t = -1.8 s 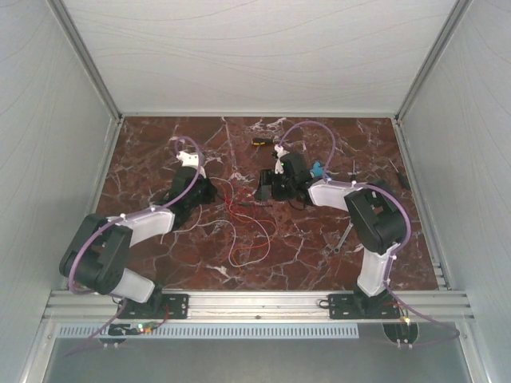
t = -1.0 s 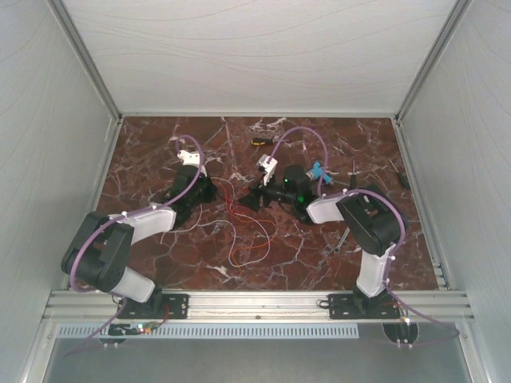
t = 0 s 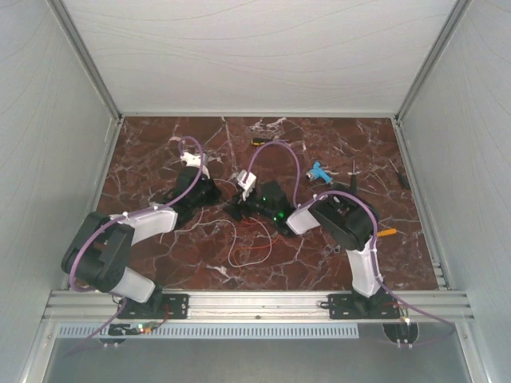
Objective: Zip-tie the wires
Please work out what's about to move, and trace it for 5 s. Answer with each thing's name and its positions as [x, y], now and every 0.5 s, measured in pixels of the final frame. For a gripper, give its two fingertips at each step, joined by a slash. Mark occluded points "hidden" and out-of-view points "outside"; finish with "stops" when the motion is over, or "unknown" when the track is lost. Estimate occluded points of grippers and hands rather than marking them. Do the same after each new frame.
robot's left gripper: [221, 192]/[222, 192] [235, 196]/[236, 196] [238, 199]/[238, 199] [237, 199]/[238, 199] [238, 198]/[239, 198] [239, 198]/[239, 198] [224, 198]/[244, 199] [215, 214]/[231, 217] [233, 203]/[243, 207] [241, 208]/[250, 211] [241, 209]/[248, 210]
robot's right gripper: [224, 208]/[231, 197] [242, 218]/[250, 207] [239, 212]/[247, 200] [233, 204]/[239, 195] [234, 205]/[239, 198] [236, 204]/[237, 202] [237, 204]/[238, 203] [240, 198]/[241, 197] stops

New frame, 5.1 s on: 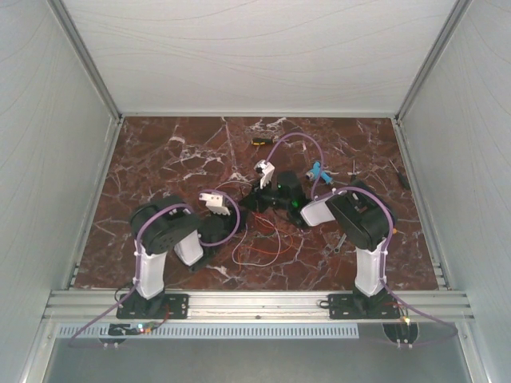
black zip tie: [245, 204] [246, 207] [248, 203] [246, 194] [242, 183] [244, 183] [248, 189] [254, 192] [260, 192] [264, 182] [268, 165]
robot's left gripper: [240, 210]/[248, 211] [241, 209]/[251, 210] [245, 209]/[255, 210] [235, 209]/[250, 213] [219, 205]/[241, 214] [205, 165]/[226, 173] [228, 172]/[243, 176] [240, 185]/[249, 187] [249, 187]/[249, 187] [227, 174]/[227, 174] [232, 164]/[232, 164]
robot's right gripper: [240, 202]/[240, 202] [243, 204]/[244, 203] [244, 197]/[244, 196] [242, 199]/[243, 198] [232, 170]/[233, 169] [228, 162]/[229, 161] [248, 191]/[249, 190] [250, 193]/[250, 192] [249, 193]/[250, 191] [271, 212]/[295, 194] [289, 180]/[297, 185]

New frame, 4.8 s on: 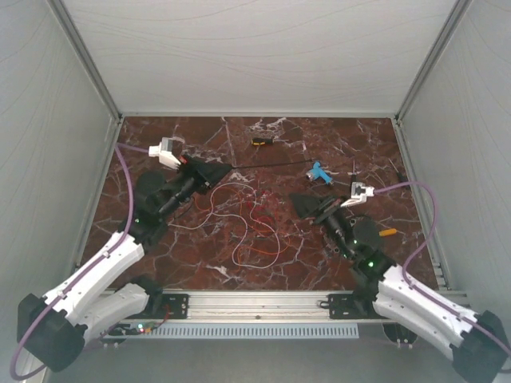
black zip tie: [269, 165] [267, 164] [273, 159] [291, 145] [276, 190] [269, 217] [269, 202] [271, 199] [277, 201] [291, 202] [304, 202]
robot's left gripper: [231, 165]/[231, 165] [229, 164]/[229, 164] [228, 163]/[228, 163] [233, 187]/[238, 181] [252, 193]/[259, 200] [271, 208]/[273, 212] [275, 205]/[276, 205] [275, 207]/[275, 207] [275, 210]/[275, 210] [254, 197]/[269, 206] [217, 219]/[232, 217]
robot's right gripper: [290, 193]/[302, 195] [291, 158]/[293, 161] [290, 149]/[290, 149] [290, 130]/[290, 130] [267, 172]/[267, 172] [260, 182]/[261, 181] [264, 194]/[268, 181] [269, 188]/[270, 183] [268, 183]/[268, 182] [296, 172]/[297, 172] [318, 184]/[318, 184]

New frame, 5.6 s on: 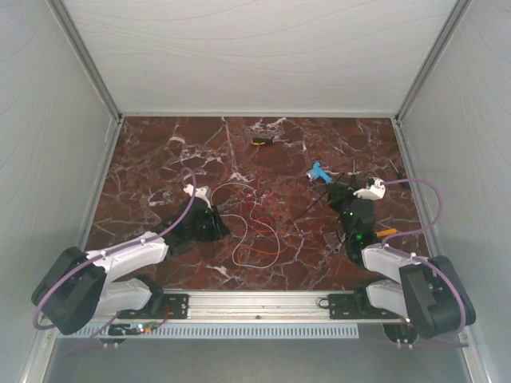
black zip tie: [317, 199] [299, 212] [281, 210] [275, 212] [279, 213] [294, 213] [288, 217] [272, 228] [271, 230] stops
robot's left gripper: [224, 231]/[229, 230] [229, 233]/[232, 233] [222, 218]/[237, 220] [220, 224]/[224, 224] [246, 252]/[249, 253] [287, 259]/[289, 260] [265, 254]/[280, 261] [228, 254]/[234, 257] [236, 241]/[242, 249] [245, 245]/[249, 262] [254, 244]/[254, 263]
robot's right gripper: [331, 184]/[332, 184] [313, 196]/[314, 197] [286, 200]/[287, 201] [276, 203]/[276, 204] [278, 205]/[279, 205] [300, 199]/[301, 199] [293, 204]/[294, 204] [278, 210]/[279, 210] [274, 211]/[275, 211] [275, 215]/[276, 215] [274, 218]/[274, 218]

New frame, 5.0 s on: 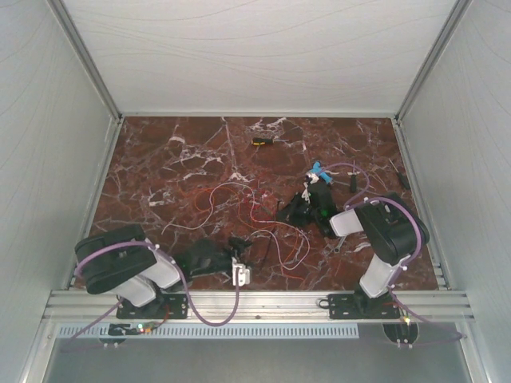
robot's left gripper: [254, 244]/[254, 263] [267, 244]/[265, 262] [271, 247]/[268, 266] [272, 248]/[271, 262] [276, 251]/[275, 258] [281, 247]/[281, 255] [282, 248]/[282, 250] [277, 244]/[277, 250] [276, 244]/[276, 244] [273, 242]/[273, 242] [272, 234]/[272, 234]
robot's right gripper: [274, 218]/[274, 218] [274, 219]/[274, 219] [279, 219]/[280, 220] [278, 221]/[278, 222] [277, 223]/[278, 223] [277, 224]/[278, 224] [278, 225]/[278, 226] [276, 228]/[276, 228] [275, 231]/[275, 232] [272, 226]/[273, 226] [275, 226]/[276, 226]

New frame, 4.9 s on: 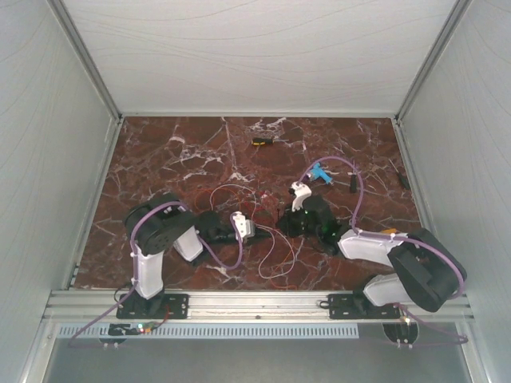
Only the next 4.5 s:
robot's left gripper: [271, 235]/[272, 236] [275, 228]/[275, 228] [274, 224]/[274, 225] [274, 224]/[274, 225] [273, 222]/[273, 223] stops

